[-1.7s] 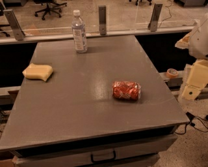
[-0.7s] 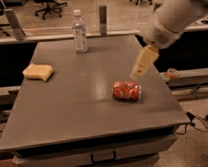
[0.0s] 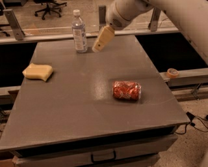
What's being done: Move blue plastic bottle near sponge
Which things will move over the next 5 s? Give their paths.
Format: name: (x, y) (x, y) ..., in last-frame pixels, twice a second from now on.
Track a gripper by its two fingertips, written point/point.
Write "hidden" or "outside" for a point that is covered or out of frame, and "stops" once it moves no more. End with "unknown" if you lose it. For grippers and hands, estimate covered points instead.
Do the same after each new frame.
clear plastic bottle with blue label: (80, 33) (80, 33) (80, 33) (80, 33) (80, 33) (80, 33) (77, 32) (74, 28) (73, 23) (66, 29) (57, 35)
robot gripper with yellow fingers: (94, 51)/(94, 46) (93, 50)/(93, 45) (86, 47)/(87, 41) (79, 43)/(79, 36) (73, 39)/(73, 31) (67, 38)/(69, 30) (65, 35)/(67, 29) (64, 28)/(66, 24) (63, 22)/(65, 19) (55, 28)/(57, 25) (46, 35)/(48, 31)

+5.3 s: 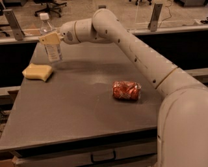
clear plastic bottle with blue label: (51, 40) (52, 45) (52, 48) (51, 49) (51, 49) (56, 49) (66, 51) (70, 41) (65, 41) (68, 42) (68, 43)
robot gripper with yellow fingers: (39, 40)/(42, 36) (41, 45)/(43, 41) (41, 48)/(43, 43) (40, 49)/(43, 44) (40, 51)/(43, 43) (46, 48)/(50, 39) (62, 38)/(64, 32) (71, 28)/(72, 24) (74, 26)/(74, 21) (73, 29)/(73, 24) (72, 34)/(72, 28)

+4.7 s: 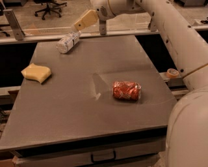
robot gripper with yellow fingers: (72, 30)/(73, 25) (71, 36)/(71, 30) (70, 42)/(70, 36) (72, 41)/(71, 35) (71, 39)/(70, 33) (68, 39)/(67, 33) (64, 40)/(63, 34) (58, 39)/(58, 33) (50, 38)/(54, 32) (45, 35)/(52, 30) (43, 32)/(51, 28)

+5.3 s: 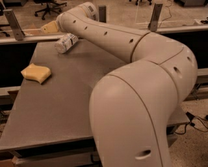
clear plastic bottle with blue label: (67, 43) (67, 43) (67, 43) (67, 43) (67, 41) (68, 40) (70, 38) (68, 42) (66, 50) (58, 56) (50, 61)
robot gripper with yellow fingers: (41, 30)/(51, 26) (41, 31)/(53, 28) (43, 35)/(57, 32) (49, 39)/(64, 35) (54, 39)/(69, 37) (59, 39)/(71, 37) (60, 37)/(73, 35) (61, 41)/(71, 37) (60, 49)/(67, 44) (53, 56)/(58, 50) (48, 61)/(52, 54)

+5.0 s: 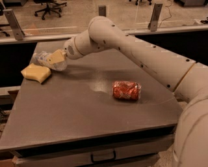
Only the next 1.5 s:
robot gripper with yellow fingers: (48, 61)/(52, 54) (46, 63)/(50, 55) (49, 60)/(53, 51) (67, 38)/(71, 32)

